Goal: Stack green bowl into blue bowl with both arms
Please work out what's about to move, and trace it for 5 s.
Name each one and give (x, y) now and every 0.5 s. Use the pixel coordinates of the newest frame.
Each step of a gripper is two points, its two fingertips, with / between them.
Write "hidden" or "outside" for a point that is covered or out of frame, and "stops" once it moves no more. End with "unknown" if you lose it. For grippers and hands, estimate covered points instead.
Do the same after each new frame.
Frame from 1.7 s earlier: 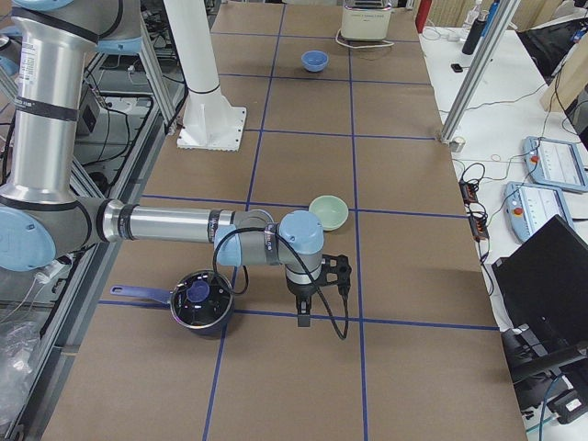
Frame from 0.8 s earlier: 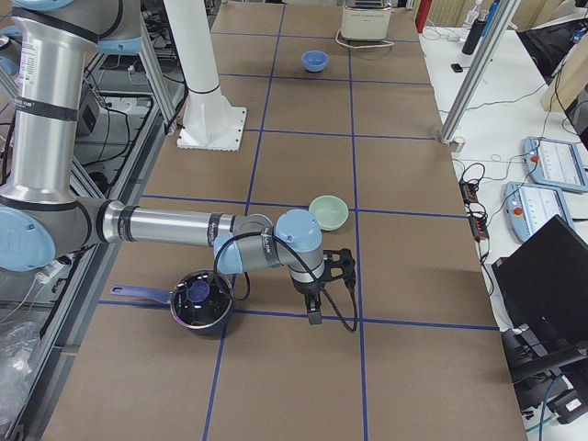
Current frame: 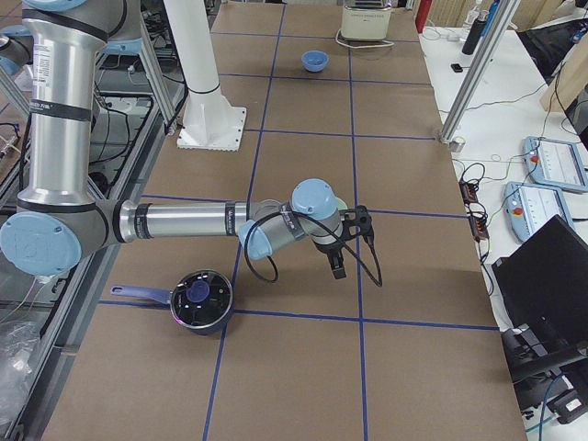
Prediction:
blue bowl: (314, 62) (314, 62) (314, 62) (314, 62) (313, 61) (314, 65) (320, 87) (313, 120) (312, 124) stops
robot's left gripper: outside (336, 3)/(331, 9) (324, 32)/(321, 39) (318, 48)/(316, 53) (317, 54)/(317, 54) (320, 54)/(320, 55) (322, 76)/(322, 76) (315, 109)/(315, 110) (314, 115)/(314, 116) (315, 110)/(314, 114) (325, 70)/(320, 79)
robot's right gripper: (333, 246)/(341, 276) (333, 218)/(337, 245) (329, 212)/(332, 238) (328, 213)/(331, 238) (328, 213)/(331, 238) (329, 212)/(332, 237) (329, 211)/(332, 236) (330, 211)/(333, 236) (330, 212)/(333, 237) (330, 211)/(333, 236) (329, 207)/(333, 232)

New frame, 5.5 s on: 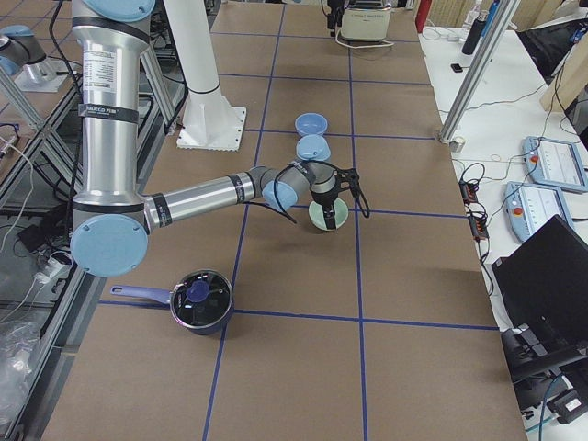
green bowl: (328, 213) (328, 213) (328, 213) (328, 213) (329, 212) (332, 201) (342, 149) (325, 108) (318, 115) (311, 121) (311, 123)
robot's left gripper: (340, 23)/(334, 32) outside outside outside outside stops
robot's right gripper: (330, 205)/(333, 227) (335, 206)/(338, 228) (339, 214)/(342, 227) (334, 220)/(336, 228) (332, 225)/(333, 227) (336, 204)/(336, 205) (342, 152)/(342, 152) (324, 120)/(324, 121) (310, 122)/(310, 123) (308, 128)/(308, 129) (308, 131)/(307, 132)

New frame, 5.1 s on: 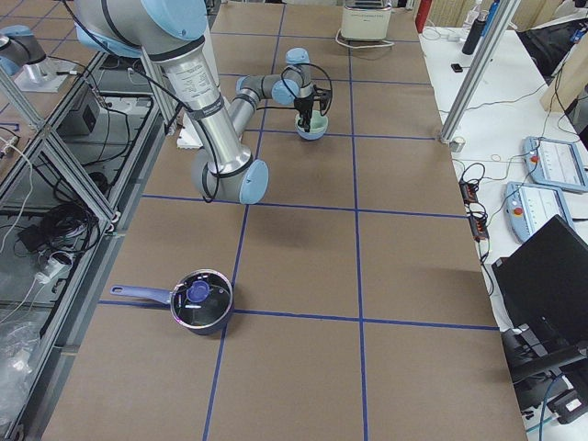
robot's right gripper: (308, 131)/(307, 132) (307, 131)/(307, 132) (307, 131)/(307, 132) (320, 125)/(316, 137) (346, 138)/(345, 155) (359, 189)/(366, 211) (319, 263)/(321, 293) (294, 292)/(292, 325) (290, 299)/(287, 333) stops

